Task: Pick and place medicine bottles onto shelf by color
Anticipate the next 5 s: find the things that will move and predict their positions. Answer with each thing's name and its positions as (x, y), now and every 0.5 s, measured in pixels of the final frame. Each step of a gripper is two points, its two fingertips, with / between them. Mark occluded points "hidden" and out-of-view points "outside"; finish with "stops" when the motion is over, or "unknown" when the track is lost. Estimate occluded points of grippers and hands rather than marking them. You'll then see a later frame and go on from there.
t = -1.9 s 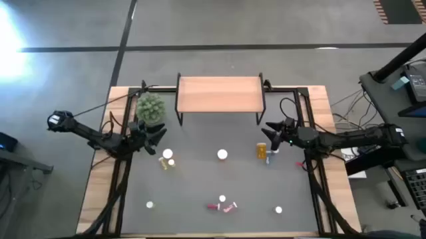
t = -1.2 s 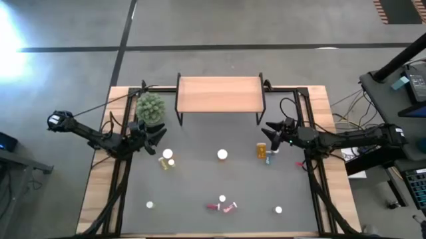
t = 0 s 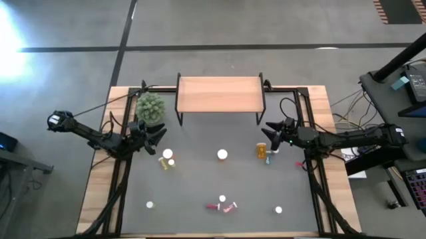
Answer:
robot's left gripper: (166, 127)/(169, 131) (166, 127)/(169, 131) (166, 127)/(169, 131) (166, 127)/(169, 131) (166, 126)/(168, 131) (160, 121)/(160, 126) (148, 114)/(146, 121) (152, 105)/(155, 113) (175, 109)/(178, 119) (199, 114)/(203, 122) (196, 129)/(200, 135)

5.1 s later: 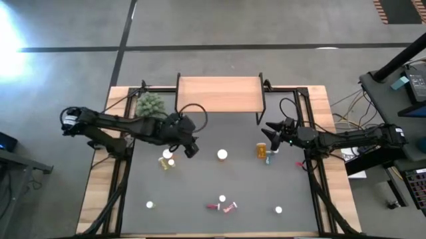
orange medicine bottle with white cap: (168, 155) (168, 155) (168, 155) (168, 155) (168, 155) (168, 155) (170, 155) (177, 145) (187, 128) (196, 112) hidden
robot's left gripper: (192, 132)/(196, 138) (170, 140)/(177, 143) (163, 144)/(173, 148) (163, 147)/(175, 150) (162, 152)/(174, 156) (165, 154)/(173, 157) (168, 152)/(175, 156) (180, 147)/(186, 152) (191, 130)/(196, 136) (193, 112)/(198, 118) (189, 93)/(194, 100)

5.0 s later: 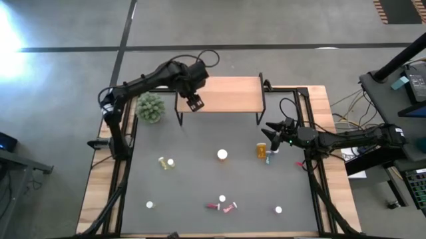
robot's left gripper: (189, 93)/(194, 100) (187, 85)/(191, 91) (186, 81)/(190, 88) (185, 83)/(189, 89) (185, 82)/(190, 90) (191, 75)/(196, 83) (186, 74)/(192, 81) (183, 80)/(190, 86) (183, 83)/(190, 89) (184, 82)/(191, 88) (186, 81)/(194, 87)

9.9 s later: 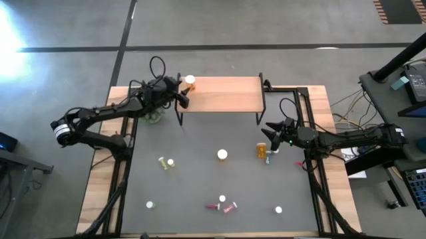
robot's left gripper: (182, 82)/(189, 88) (187, 93)/(192, 100) (198, 117)/(201, 124) (200, 140)/(205, 147) (184, 156)/(191, 160) (167, 155)/(174, 161) (168, 158)/(175, 165) (169, 161)/(174, 165) (171, 161)/(174, 164) (181, 156)/(184, 158) (196, 138)/(199, 142)

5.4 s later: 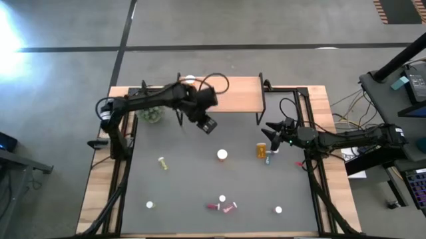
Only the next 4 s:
robot's left gripper: (202, 120)/(205, 123) (195, 103)/(199, 106) (190, 99)/(193, 102) (190, 97)/(193, 100) (191, 95)/(196, 99) (190, 88)/(195, 93) (192, 91)/(197, 95) (190, 95)/(194, 100) (191, 96)/(196, 100)

